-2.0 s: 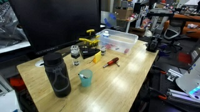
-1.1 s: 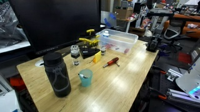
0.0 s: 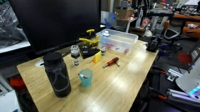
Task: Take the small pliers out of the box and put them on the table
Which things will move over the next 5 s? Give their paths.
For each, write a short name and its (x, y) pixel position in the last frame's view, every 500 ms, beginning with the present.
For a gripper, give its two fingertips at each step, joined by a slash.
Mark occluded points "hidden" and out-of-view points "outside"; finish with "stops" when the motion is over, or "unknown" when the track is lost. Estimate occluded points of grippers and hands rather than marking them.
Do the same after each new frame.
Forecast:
gripper: (144, 17)/(137, 17) (131, 25)/(122, 24) (130, 26)/(120, 25) (127, 28)/(117, 26) (123, 34)/(115, 31) (123, 34)/(115, 30) (118, 42)/(112, 37) (117, 42)/(112, 38) (117, 43)/(114, 39) (117, 46)/(114, 42) (116, 46)/(114, 42)

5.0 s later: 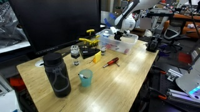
small red-handled pliers: (112, 46) (112, 46) (111, 46) (111, 46) (112, 46) (113, 45) (115, 43) (117, 41) (117, 38) (117, 37) (115, 44)
gripper: (116, 46)/(114, 42) (115, 45)/(114, 43) (114, 45)/(114, 44) (114, 45)/(114, 44) (114, 45)/(114, 45) (118, 45)/(118, 44) (119, 43)/(119, 42) (120, 41)/(120, 41) (121, 38)/(120, 38) (120, 37)/(119, 37) (118, 42)/(116, 42)

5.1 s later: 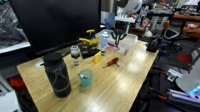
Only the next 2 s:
small red-handled pliers: (114, 46) (110, 57) (107, 69) (104, 78) (103, 80)
gripper: (117, 45)/(116, 44) (117, 55)/(116, 55) (111, 68)/(109, 68) (106, 74)/(104, 75) (106, 71)/(99, 71)

